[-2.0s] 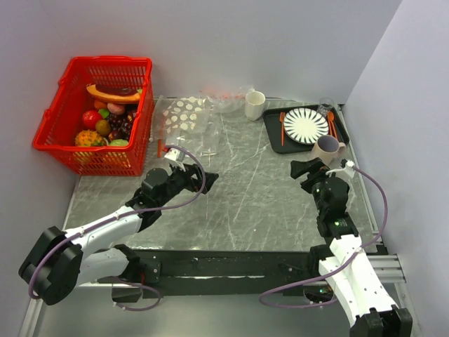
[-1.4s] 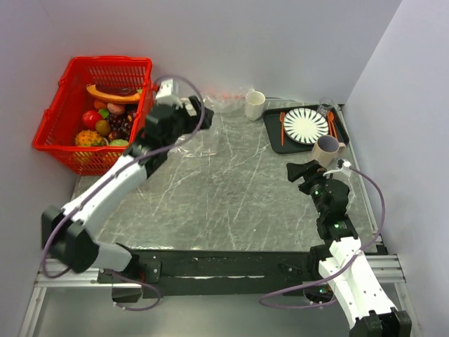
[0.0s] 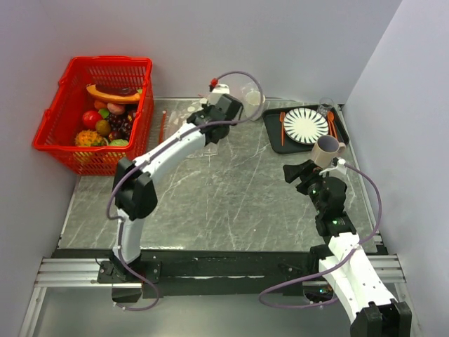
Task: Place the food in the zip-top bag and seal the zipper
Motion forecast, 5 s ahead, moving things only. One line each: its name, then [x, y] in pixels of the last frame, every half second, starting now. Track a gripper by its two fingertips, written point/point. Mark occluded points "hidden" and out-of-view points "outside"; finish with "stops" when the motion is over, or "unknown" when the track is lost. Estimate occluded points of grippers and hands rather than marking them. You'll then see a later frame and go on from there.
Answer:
clear zip-top bag with white dots: [192, 121] [209, 146] [209, 151] [208, 152] [208, 156] [218, 162] [229, 162] [234, 159] [232, 161] [225, 167] [225, 174]
robot's left gripper: [208, 123]/[208, 123] [218, 158]/[243, 162] [180, 166]/[205, 165] [162, 165]/[188, 163] [154, 163]/[180, 159] [164, 165]/[189, 163] [178, 163]/[197, 161] [185, 158]/[200, 153] [194, 157]/[205, 153] [203, 156]/[203, 156] [208, 160]/[208, 160]
robot's right gripper: [285, 166]/[300, 175] [278, 168]/[294, 175] [218, 156]/[236, 153] [190, 150]/[209, 144] [198, 160]/[204, 157] [216, 163]/[216, 163] [237, 174]/[237, 174] [238, 168]/[238, 168] [235, 170]/[235, 170] [226, 177]/[241, 167] [213, 156]/[222, 153]

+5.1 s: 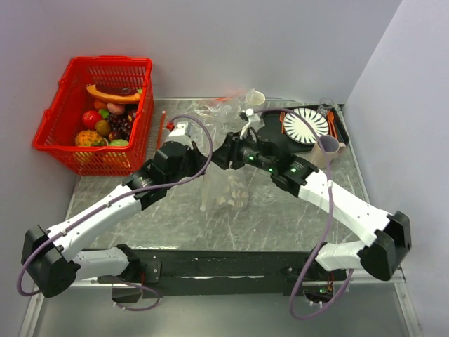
clear zip-top bag with white dots: [224, 176] [220, 176] [214, 174] [203, 160] [222, 159] [247, 163] [242, 168] [238, 171] [234, 172] [231, 175] [229, 176]
robot's left gripper: [208, 159]/[208, 159] [209, 159]/[209, 159] [207, 157]/[207, 157] [200, 144]/[200, 144] [202, 148]/[202, 148] [214, 165]/[214, 165] [198, 161]/[216, 159] [137, 121]/[162, 112] [89, 131]/[112, 115] [107, 154]/[127, 141] [117, 153]/[123, 149]
robot's right gripper: [208, 157]/[217, 154] [205, 162]/[215, 161] [207, 159]/[216, 158] [223, 157]/[232, 157] [250, 145]/[250, 145] [261, 143]/[261, 143] [251, 154]/[251, 154] [243, 153]/[243, 153] [238, 155]/[238, 155] [235, 156]/[235, 156] [233, 158]/[233, 158]

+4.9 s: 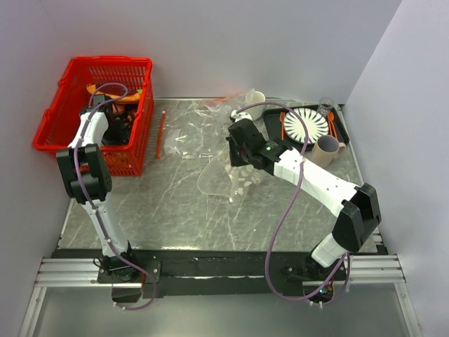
clear zip-top bag with white dots: [229, 176] [229, 176] [229, 176] [227, 173] [226, 168] [224, 164] [224, 165] [232, 167] [231, 175] stops
green cabbage: hidden [109, 136] [96, 101] [134, 104] [173, 128] [212, 152] [229, 176] [236, 175] [235, 183] stops
robot's left gripper: [113, 157]/[129, 148] [106, 136]/[109, 134] [93, 105]/[97, 102] [156, 113]/[159, 113] [210, 148]/[213, 150] [214, 159]/[218, 161] [192, 136]/[215, 141] [115, 123]/[140, 112] [91, 131]/[115, 117] [92, 141]/[114, 129] [99, 152]/[115, 147]
robot's right gripper: [234, 158]/[234, 158] [233, 159]/[233, 159] [234, 159]/[234, 159] [227, 153]/[227, 153] [226, 147]/[226, 147] [227, 144]/[227, 144] [231, 141]/[231, 141] [240, 147]/[240, 147] [241, 153]/[241, 153] stops

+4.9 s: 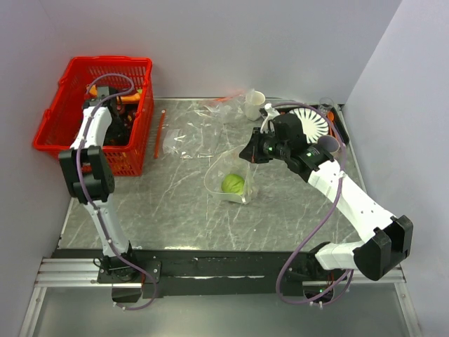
clear zip-top bag with white dots: [231, 176] [232, 177] [232, 178] [232, 178] [232, 175] [236, 171] [239, 169] [239, 169] [240, 166] [242, 159] [241, 156]
green cabbage: [233, 185] [232, 186] [232, 187] [232, 186] [232, 184] [236, 181] [240, 180] [242, 180] [243, 178] [245, 171] hidden
orange toy pineapple: hidden [58, 88] [75, 79] [121, 78] [194, 110] [225, 141] [232, 157] [235, 163] [234, 165] [234, 153] [233, 160]
robot's left gripper: [97, 149]/[117, 142] [97, 135]/[97, 135] [90, 100]/[90, 100] [136, 94]/[136, 94] [203, 136]/[203, 136] [214, 165]/[214, 165] [218, 179]/[218, 179] [222, 186]/[223, 186] [221, 191]/[221, 191] [224, 174]/[224, 175] [221, 181]/[221, 181]
robot's right gripper: [240, 155]/[240, 155] [241, 157]/[241, 157] [241, 157]/[241, 157] [241, 156]/[241, 156] [239, 153]/[239, 153] [242, 146]/[242, 146] [247, 146]/[247, 146] [250, 146]/[250, 146] [253, 140]/[253, 140] [251, 136]/[251, 136] [252, 131]/[252, 131]

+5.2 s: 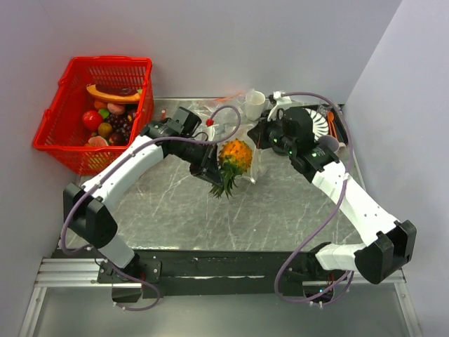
clear zip-top bag with white dots: [240, 156] [239, 159] [238, 162] [237, 164] [236, 166] [237, 168] [237, 165] [235, 167] [233, 168] [228, 169] [233, 166]
green cabbage: hidden hidden [240, 167] [239, 164] [237, 166] [236, 168] [235, 166] [234, 166] [234, 166] [232, 168] [253, 180]
orange toy pineapple: [232, 164] [232, 168] [230, 171] [233, 175] [233, 177] [237, 178] [230, 177] [230, 176] stops
robot's left gripper: [222, 185]/[222, 185] [221, 162]/[236, 160] [202, 155]/[218, 154] [192, 169]/[208, 166] [200, 165]/[216, 162] [207, 160]/[224, 158] [211, 159]/[225, 158] [219, 149]/[219, 149] [219, 150]/[219, 150] [215, 149]/[215, 149] [213, 148]/[213, 148]
robot's right gripper: [248, 133]/[248, 133] [242, 139]/[242, 139] [240, 139]/[240, 139] [237, 141]/[237, 141] [235, 142]/[235, 142] [234, 143]/[234, 143] [233, 143]/[233, 143] [232, 147]/[240, 147] [244, 163]/[257, 162] [244, 177]/[254, 176] [248, 183]/[248, 183]

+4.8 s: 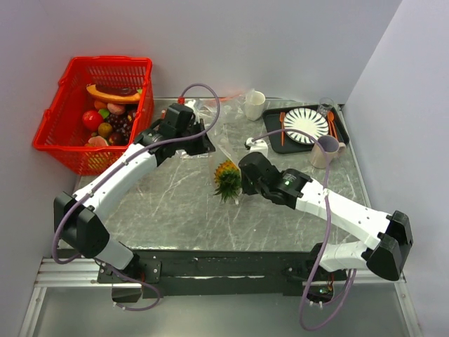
clear zip-top bag with white dots: [227, 169] [238, 163] [235, 162] [245, 165] [236, 166] [236, 166] [236, 167] [238, 166] [239, 164] [237, 164] [235, 162]
green cabbage: hidden [251, 179] [235, 176] [266, 183] [247, 176] [247, 176] [247, 177] [247, 179] [247, 180] [246, 178] [245, 175]
orange toy pineapple: [227, 178] [230, 170] [234, 172] [240, 169] [231, 169] [232, 170] [234, 172] [235, 168] [233, 162] [229, 162] [227, 159]
robot's left gripper: [214, 149]/[214, 149] [216, 143]/[216, 143] [218, 140]/[218, 140] [217, 146]/[217, 146] [216, 154]/[216, 154] [218, 154]/[218, 154] [219, 154]/[219, 154] [221, 153]/[221, 153] [222, 157]/[222, 157] [221, 158]/[221, 158] [218, 156]/[218, 156]
robot's right gripper: [243, 183]/[248, 182] [250, 144]/[250, 144] [250, 164]/[250, 164] [251, 153]/[251, 153] [244, 161]/[253, 159] [222, 166]/[236, 158] [220, 164]/[224, 162] [235, 151]/[235, 151] [237, 151]/[237, 151] [236, 143]/[236, 143] [241, 145]/[241, 145]

